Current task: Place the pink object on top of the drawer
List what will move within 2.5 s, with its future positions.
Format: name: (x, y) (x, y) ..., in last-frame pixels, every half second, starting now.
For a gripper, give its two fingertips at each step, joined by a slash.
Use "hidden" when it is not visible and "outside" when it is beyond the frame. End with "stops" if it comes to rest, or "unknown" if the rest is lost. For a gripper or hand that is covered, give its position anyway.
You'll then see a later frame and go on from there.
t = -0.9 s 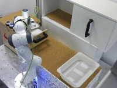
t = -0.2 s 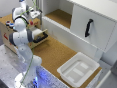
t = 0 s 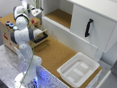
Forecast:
pink block: (33, 21) (34, 19) (35, 19) hidden hidden hidden
gripper: (33, 19)/(31, 20) (35, 17)/(34, 18) (36, 16)/(35, 18) (35, 17)/(33, 18) (34, 17)/(32, 18) (34, 14)/(29, 17)

